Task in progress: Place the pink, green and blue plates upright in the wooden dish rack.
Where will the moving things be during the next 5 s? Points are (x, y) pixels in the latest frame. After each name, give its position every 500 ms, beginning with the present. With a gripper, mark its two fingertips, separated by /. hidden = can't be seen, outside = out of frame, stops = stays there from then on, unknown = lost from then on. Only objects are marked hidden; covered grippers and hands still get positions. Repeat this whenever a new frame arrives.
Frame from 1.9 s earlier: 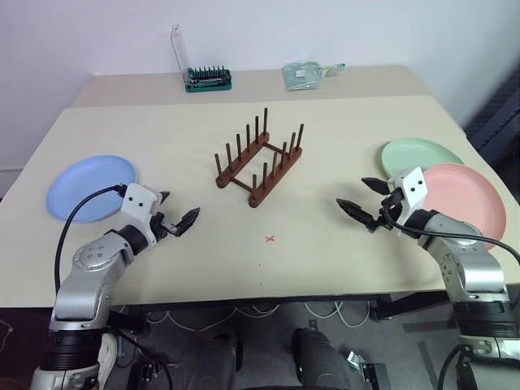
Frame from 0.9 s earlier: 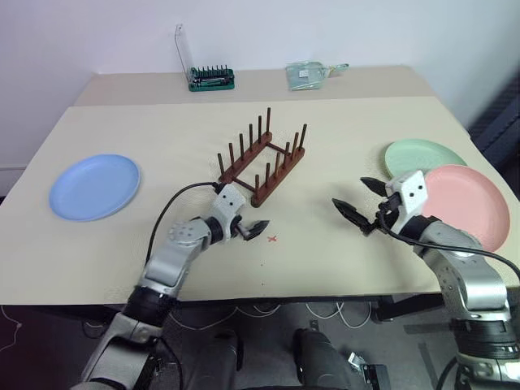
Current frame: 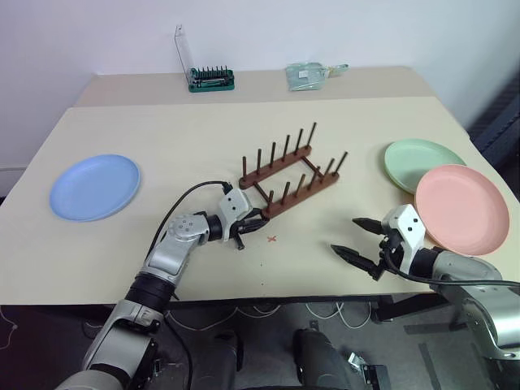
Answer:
wooden dish rack: (291, 174) (312, 193) (313, 189) (313, 181) (313, 169) stops
pink plate: (461, 208) (461, 208) (461, 208) (461, 208) (461, 208) (461, 208) (461, 209) (452, 183) (398, 74) (367, 95) (367, 111)
left gripper: (269, 220)/(262, 210) (271, 236)/(262, 208) (278, 229)/(272, 214) (281, 219)/(277, 215) (274, 207)/(271, 204) (279, 227)/(277, 222) (302, 242)/(301, 237) (306, 240)/(304, 235) (306, 238)/(304, 233) (299, 237)/(298, 232) (297, 236)/(295, 231)
right gripper: (330, 245)/(352, 219) (332, 253)/(354, 227) (337, 232)/(350, 219) (340, 212)/(345, 208) (338, 201)/(343, 197) (379, 209)/(404, 197) (409, 228)/(427, 216) (415, 207)/(423, 200) (384, 116)/(400, 108) (371, 103)/(387, 99) (375, 113)/(391, 110)

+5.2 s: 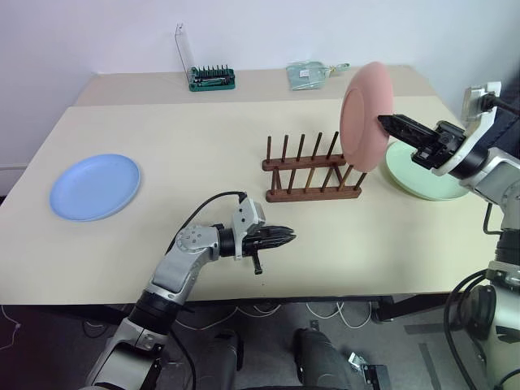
pink plate: (366, 117) (364, 142) stops
green plate: (426, 169) (426, 169) (426, 169) (452, 158) (473, 120) (420, 27) (308, 100) (321, 111) (326, 127) (324, 139) (324, 142)
left gripper: (296, 236)/(294, 231) (295, 236)/(293, 231) (299, 227)/(297, 222) (299, 229)/(297, 224) (298, 232)/(295, 227) (299, 231)/(297, 227) (298, 230)/(296, 226) (297, 228)/(295, 223) (294, 220)/(291, 215) (287, 208)/(284, 203) (288, 206)/(285, 201)
right gripper: (377, 117)/(392, 115) (386, 119)/(396, 117) (414, 197)/(445, 171) (431, 195)/(446, 182) (443, 159)/(450, 152) (386, 69)/(405, 64) (305, 121)/(329, 115) (317, 120)/(338, 117) (321, 125)/(341, 125) (316, 125)/(339, 123) (311, 122)/(341, 102)

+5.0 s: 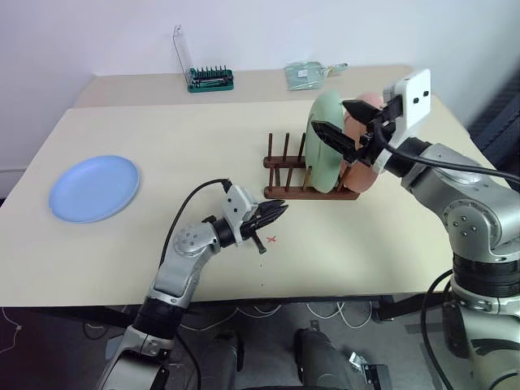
blue plate: (94, 188) (94, 188) (92, 188) (92, 183) (150, 142) (222, 91) (253, 92) (251, 92) (254, 95) (260, 99) (277, 112)
left gripper: (288, 206)/(285, 201) (170, 174)/(153, 177) (68, 166)/(42, 175) (86, 201)/(81, 200) (109, 153)/(105, 154) (175, 90)/(171, 92) (204, 85)/(200, 88) (216, 126)/(206, 122) (234, 174)/(219, 161) (248, 212)/(229, 193) (250, 213)/(231, 193)
right gripper: (311, 122)/(341, 102) (277, 148)/(299, 113) (238, 176)/(248, 134) (240, 179)/(249, 137) (244, 176)/(253, 137) (247, 166)/(251, 133) (247, 157)/(244, 145) (246, 139)/(250, 133) (246, 119)/(259, 115) (250, 102)/(271, 101) (268, 103)/(287, 105)

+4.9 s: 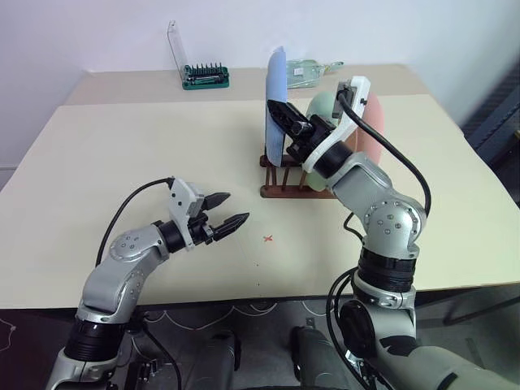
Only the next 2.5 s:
blue plate: (276, 106) (279, 133) (282, 141) stops
left gripper: (249, 213)/(231, 193) (251, 213)/(232, 193) (251, 213)/(232, 193) (255, 213)/(236, 194) (245, 204)/(225, 187) (198, 204)/(175, 188)
right gripper: (267, 101)/(287, 102) (271, 111)/(289, 115) (258, 113)/(289, 115) (273, 86)/(301, 83) (304, 96)/(336, 66) (388, 163)/(415, 139)

